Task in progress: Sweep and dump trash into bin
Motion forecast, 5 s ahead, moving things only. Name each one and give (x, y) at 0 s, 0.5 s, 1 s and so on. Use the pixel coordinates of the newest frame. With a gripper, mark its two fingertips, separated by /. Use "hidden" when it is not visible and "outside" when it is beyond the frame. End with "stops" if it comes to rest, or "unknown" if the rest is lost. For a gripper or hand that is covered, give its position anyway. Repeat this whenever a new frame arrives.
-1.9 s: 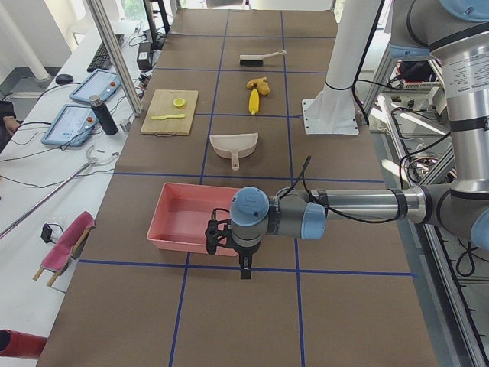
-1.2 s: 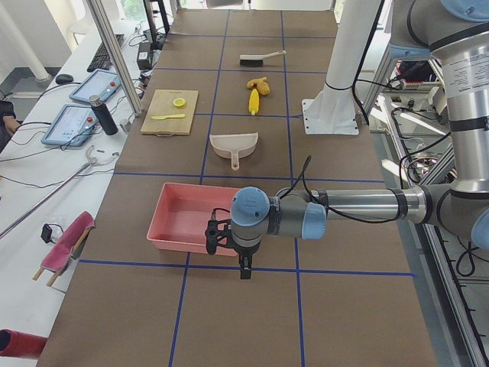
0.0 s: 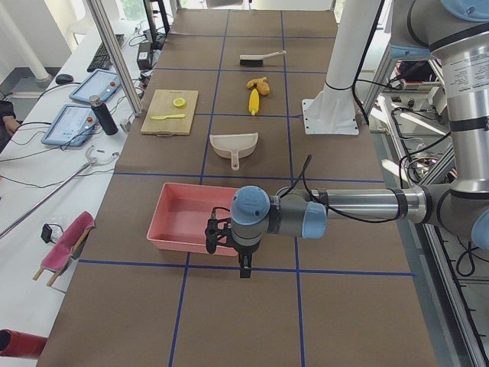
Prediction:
robot's left gripper: (244, 271)/(244, 242) (243, 271)/(244, 242) (235, 243)/(238, 216) (221, 194)/(229, 171) (221, 157)/(230, 137) (220, 142)/(237, 129) (216, 142)/(238, 136) (214, 151)/(235, 148) (224, 155)/(245, 152) (226, 157)/(246, 154) (223, 163)/(242, 161)
robot's right gripper: (250, 3)/outside (251, 8)/(251, 3) (254, 17)/(255, 12) (263, 31)/(264, 27) (271, 49)/(273, 44) (271, 57)/(273, 51) (274, 61)/(275, 56) stops

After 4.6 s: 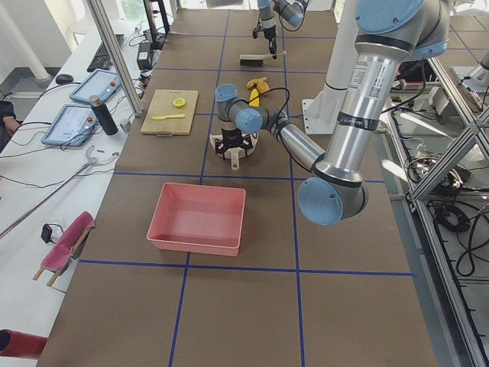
beige dustpan: (235, 147) (234, 147) (234, 147) (234, 145) (233, 137) (232, 128) (238, 126) (246, 124) (254, 123) stops
hand brush with black bristles: (258, 58) (259, 56) (261, 55) (263, 54) (270, 54) (276, 55) (280, 58) (283, 61) (286, 64) (282, 65) (280, 68)
robot's left gripper: (225, 159)/(245, 156) (223, 164)/(242, 161) (224, 165)/(242, 162) (232, 163)/(235, 162) (234, 159)/(234, 159) (232, 140)/(232, 140) (243, 135)/(243, 135) (251, 134)/(251, 134) stops
robot's right gripper: (274, 59)/(275, 57) (275, 58)/(275, 56) (276, 55)/(276, 54) (280, 54)/(280, 52) (287, 52)/(287, 51) (294, 53)/(294, 52) (298, 56)/(298, 55) (302, 60)/(302, 59) (303, 62)/(304, 61) (297, 64)/(298, 63) (297, 67)/(297, 66)

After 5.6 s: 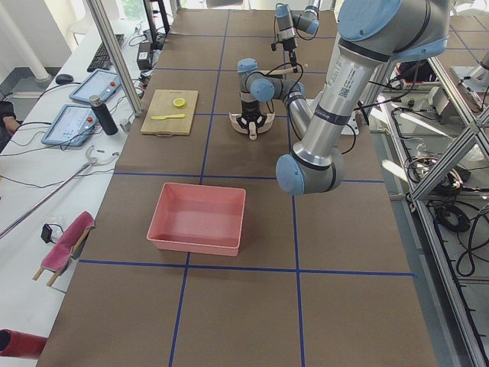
hand brush with black bristles: (280, 73) (280, 79) (280, 85) (281, 88) (278, 86) (272, 76) (266, 67) (264, 70) (262, 77) (261, 83) (262, 87)
robot's right gripper: (295, 73)/(295, 72) (293, 80)/(293, 78) (293, 85)/(293, 83) (296, 90)/(296, 88) (292, 89)/(293, 87) (281, 76)/(281, 75) (277, 66)/(277, 64) (279, 70)/(279, 68) (278, 78)/(278, 76) (276, 86)/(275, 84) (278, 89)/(278, 87)

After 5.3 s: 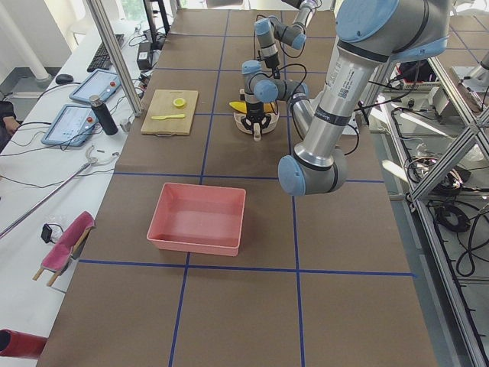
beige dustpan: (256, 123) (256, 123) (256, 123) (256, 123) (255, 121) (254, 119) (250, 116) (235, 114) (221, 112) (215, 136) (209, 164)
hand brush with black bristles: (263, 89) (266, 93) (269, 96) (272, 99) (263, 91) (254, 84) (246, 77) (237, 72) (228, 67) (232, 59) (239, 50)
yellow corn cob: (245, 108) (244, 109) (243, 111) (241, 112) (241, 110) (240, 107) (236, 105) (224, 103) (211, 101) (205, 125) (200, 154)
tan ginger root: hidden hidden hidden (258, 115) (257, 112) (257, 110) (252, 108) (238, 105) (224, 102) (218, 125) (213, 151)
brown potato: (267, 108) (267, 111) (268, 114) (268, 117) (267, 115) (266, 112) (262, 109) (247, 105) (233, 100) hidden hidden
robot's left gripper: (257, 136)/(257, 136) (257, 135)/(258, 135) (257, 135)/(258, 135) (257, 135)/(258, 135) (257, 133)/(258, 133) (257, 131)/(257, 131) (255, 128)/(256, 128) (251, 123)/(251, 123) (240, 126)/(240, 126) (228, 147)/(229, 147) (231, 181)/(231, 181)
robot's right gripper: (280, 90)/(279, 88) (284, 94)/(284, 92) (288, 101)/(288, 98) (290, 103)/(290, 101) (287, 99)/(287, 97) (279, 87)/(279, 85) (264, 78)/(264, 77) (255, 82)/(254, 80) (244, 72)/(244, 70) (251, 50)/(251, 49) (258, 46)/(259, 44)

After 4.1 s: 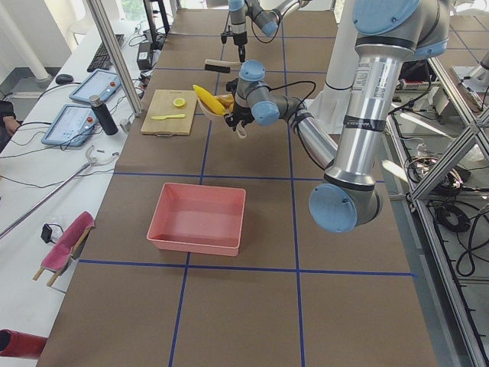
beige dustpan: (219, 112) (214, 140) (209, 169) (207, 192) (208, 212) (211, 229) (206, 238) (204, 241) (207, 236) (209, 231) (201, 214)
hand brush with black bristles: (226, 66) (233, 57) (241, 49) (245, 46) (248, 47) stops
yellow corn cob: (209, 101) (204, 130) (199, 158) (197, 183) (197, 204) (201, 222) (196, 230) (192, 233) (192, 231) (192, 228) (190, 232)
tan ginger root: (222, 102) (217, 129) (212, 155) hidden hidden (217, 217) (211, 224) (209, 226) (213, 221) (216, 216) (217, 214)
brown potato: (231, 99) hidden hidden hidden hidden hidden hidden hidden hidden (228, 207) (230, 208)
robot's left gripper: (238, 128)/(238, 128) (228, 152)/(228, 152) (231, 186)/(232, 186) (230, 219)/(231, 218) (233, 237)/(233, 237) (241, 248)/(241, 248) (241, 258)/(241, 258) (225, 255)/(226, 255) (222, 239)/(222, 239) stops
robot's right gripper: (243, 69)/(243, 67) (253, 49)/(253, 47) (259, 46)/(259, 44) (260, 47)/(260, 45) (261, 47)/(261, 45) (260, 47)/(261, 42) (250, 35)/(252, 29) (248, 16)/(249, 9) (251, 10)/(251, 3) (248, 10)/(248, 2) (245, 9)/(245, 2)

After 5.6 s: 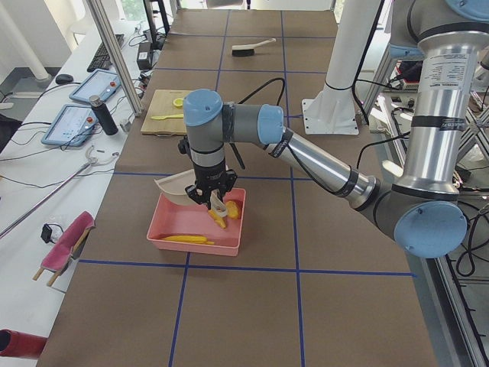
beige dustpan: (189, 190) (204, 168) (219, 146) (232, 135) (235, 135) (236, 136) stops
robot's left gripper: (214, 206)/(215, 206) (211, 175)/(212, 175) (216, 155)/(216, 155) (229, 148)/(229, 148) (233, 147)/(234, 147) (234, 148)/(234, 148) (234, 148)/(235, 148) (232, 148)/(237, 149) (227, 146)/(241, 146) (221, 139)/(239, 133) (194, 156)/(212, 146)

